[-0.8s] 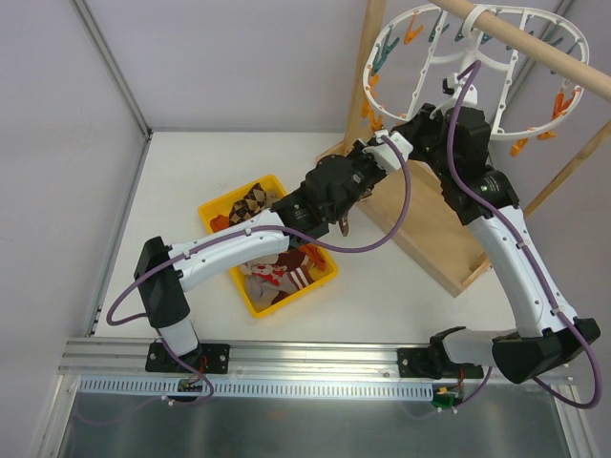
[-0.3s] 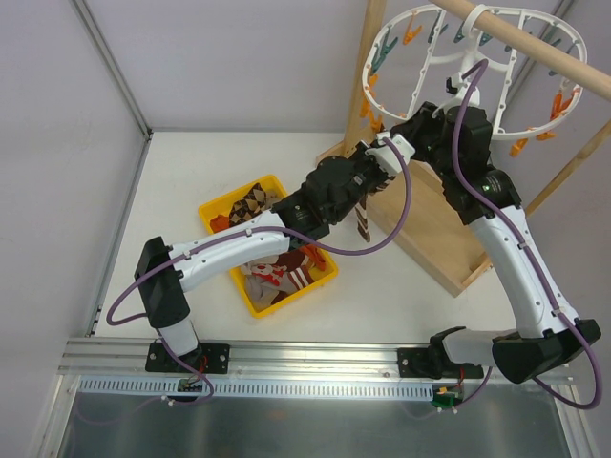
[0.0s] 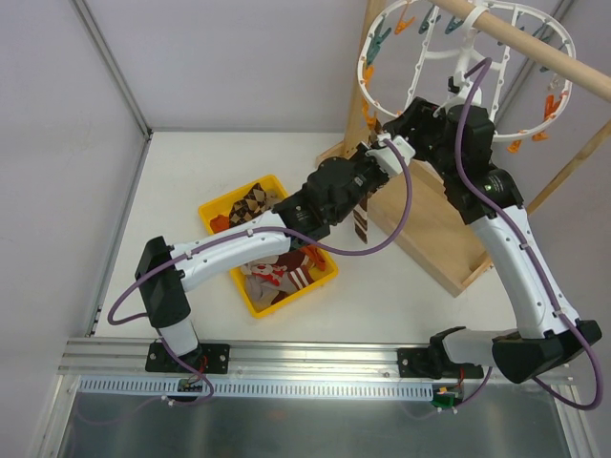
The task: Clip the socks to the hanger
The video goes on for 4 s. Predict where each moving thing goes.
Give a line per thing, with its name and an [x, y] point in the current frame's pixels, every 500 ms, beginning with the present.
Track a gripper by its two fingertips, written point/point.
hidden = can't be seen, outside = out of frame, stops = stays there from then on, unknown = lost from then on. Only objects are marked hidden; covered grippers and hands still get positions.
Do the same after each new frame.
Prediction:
brown striped sock: [368, 189] [379, 182] stops
robot's left gripper: [389, 146]/[390, 146] [377, 161]/[395, 182] [309, 149]/[337, 165] [258, 169]/[283, 168] [225, 220]/[251, 218] [223, 220]/[250, 218] [231, 209]/[256, 208] stops
robot's right gripper: [388, 125]/[410, 132] [388, 129]/[422, 138] [418, 159]/[457, 163] [406, 225]/[442, 221] [404, 253]/[435, 251] [412, 246]/[444, 247] [411, 241]/[444, 240] [415, 235]/[450, 235] [422, 238]/[458, 240]

